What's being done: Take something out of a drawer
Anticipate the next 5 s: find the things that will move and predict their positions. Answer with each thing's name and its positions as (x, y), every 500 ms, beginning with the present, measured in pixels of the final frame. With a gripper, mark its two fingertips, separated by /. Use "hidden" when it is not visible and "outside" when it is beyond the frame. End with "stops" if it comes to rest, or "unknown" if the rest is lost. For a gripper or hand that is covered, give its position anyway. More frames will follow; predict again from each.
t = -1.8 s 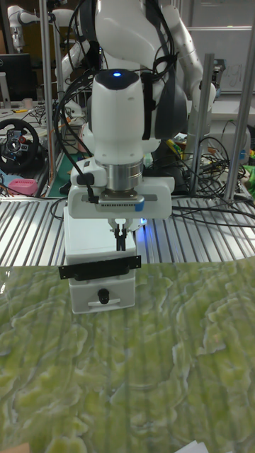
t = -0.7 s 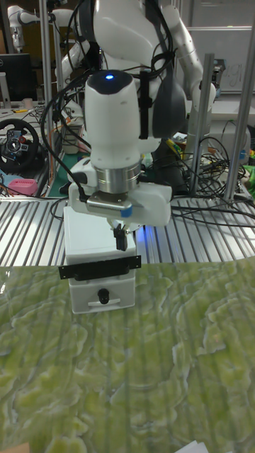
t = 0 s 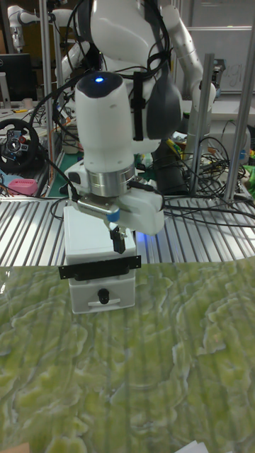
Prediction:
robot gripper: (118, 252)/(122, 253) (114, 255)/(118, 256) (111, 258)/(114, 260) (108, 260)/(111, 262) (109, 260)/(111, 262) (108, 261)/(110, 263) (107, 262)/(109, 264) (106, 263)/(107, 266) (104, 266)/(105, 269) (100, 269)/(101, 273) (100, 265)/(102, 278)

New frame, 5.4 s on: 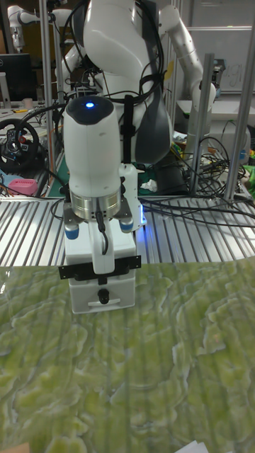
robot gripper: (99, 261)/(103, 283) (98, 266)/(102, 289) (97, 271)/(102, 295) (97, 273)/(104, 297) (97, 275)/(108, 298) (98, 275)/(109, 299) (99, 275)/(109, 300) (99, 275)/(110, 299) (100, 275)/(111, 299) (100, 276)/(111, 300) (100, 277)/(111, 301)

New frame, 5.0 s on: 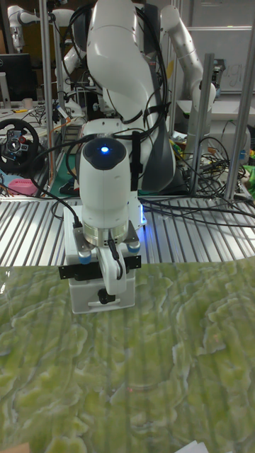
white drawer with black handle: (100, 267) (100, 267) (100, 267) (100, 267) (100, 267) (100, 267) (101, 268) (101, 270) (102, 272) (103, 274) (103, 276)
robot gripper: (100, 277)/(111, 301) (100, 277)/(112, 302) (101, 278)/(112, 303) (101, 279)/(113, 304) (101, 279)/(113, 304) (101, 279)/(113, 304) (101, 280)/(113, 306) (101, 282)/(114, 308) (102, 286)/(115, 313) (102, 291)/(115, 318) (103, 295)/(116, 322)

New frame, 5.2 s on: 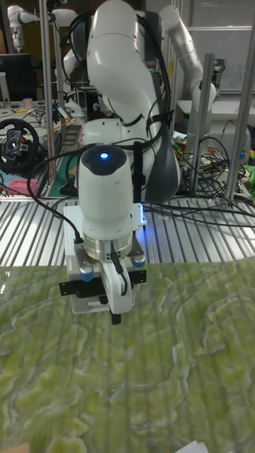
white drawer with black handle: (103, 276) (104, 278) (105, 281) stops
robot gripper: (103, 296)/(116, 324) (104, 301)/(118, 328) (105, 305)/(120, 333) (105, 308)/(119, 337) (105, 301)/(122, 330) (106, 289)/(127, 317) (106, 277)/(132, 304) (102, 271)/(133, 295) (98, 266)/(134, 286) (94, 262)/(134, 277) (91, 258)/(133, 266)

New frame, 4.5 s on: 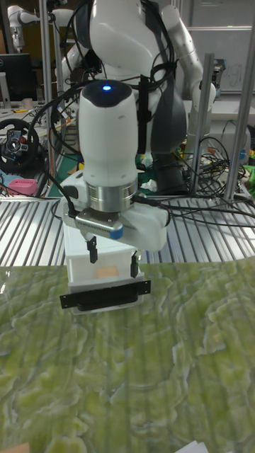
robot gripper: (94, 262)/(134, 277) (91, 258)/(133, 266) (88, 255)/(132, 257) (87, 254)/(130, 253) (86, 259)/(129, 257) (86, 264)/(128, 262) (87, 270)/(128, 268) (87, 274)/(128, 272) (88, 280)/(128, 277) (89, 281)/(129, 279) (91, 282)/(127, 280)

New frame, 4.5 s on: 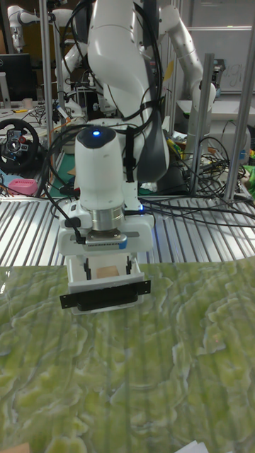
wooden cube: (108, 277) (108, 277) (108, 277) (108, 277) (109, 276) (109, 275) (110, 272) (111, 266) (111, 262) (109, 258) (107, 256)
robot gripper: (89, 281)/(129, 279) (91, 282)/(127, 280) (92, 283)/(125, 281) (94, 283)/(123, 281) (95, 281)/(122, 280) (96, 279)/(122, 278) (97, 277)/(122, 276) (98, 270)/(124, 270) (98, 265)/(124, 266) (96, 261)/(123, 264) (93, 257)/(120, 262)

